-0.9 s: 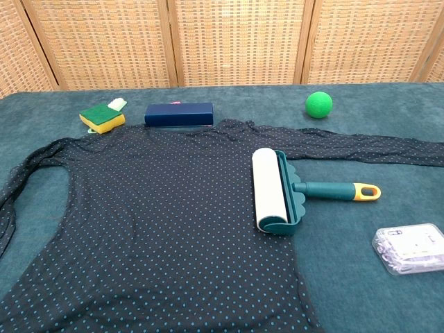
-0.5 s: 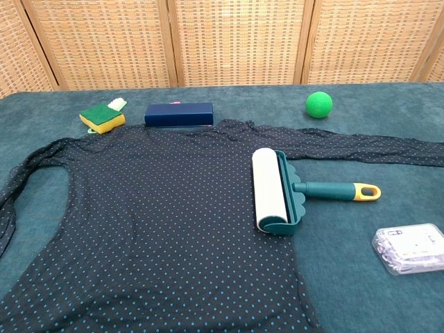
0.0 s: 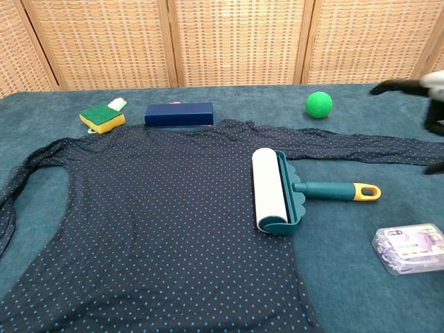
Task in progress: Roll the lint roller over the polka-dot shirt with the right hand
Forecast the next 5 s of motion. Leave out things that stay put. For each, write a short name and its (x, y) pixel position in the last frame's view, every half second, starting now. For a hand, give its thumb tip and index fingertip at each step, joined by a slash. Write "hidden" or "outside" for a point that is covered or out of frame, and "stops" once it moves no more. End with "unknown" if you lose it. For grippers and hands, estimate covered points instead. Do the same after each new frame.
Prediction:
teal lint roller: (294, 191) (294, 191) (294, 191) (294, 191) (292, 189) (288, 177) (286, 165) (266, 181) (225, 212) (209, 229) (251, 191)
five-fingered robot hand: (425, 171)/(371, 92) (343, 196)/(316, 160) (342, 201)/(321, 173) (337, 203)/(320, 181) (327, 200)/(313, 182) (323, 167)/(308, 154) (317, 141)/(301, 132) (296, 157)/(279, 147) (250, 185)/(234, 174) (231, 201)/(215, 190) (274, 166)/(259, 155)

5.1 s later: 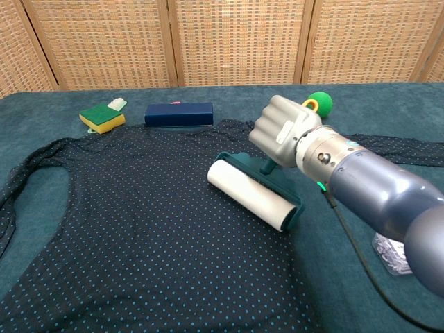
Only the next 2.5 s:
teal lint roller: (262, 180) (254, 188) (201, 243) (218, 227) (268, 186) (277, 184)
five-fingered robot hand: (286, 156)/(271, 146) (277, 164)/(262, 153) (219, 215)/(201, 204) (239, 202)/(222, 191) (296, 163)/(275, 149) (307, 151)/(269, 125)

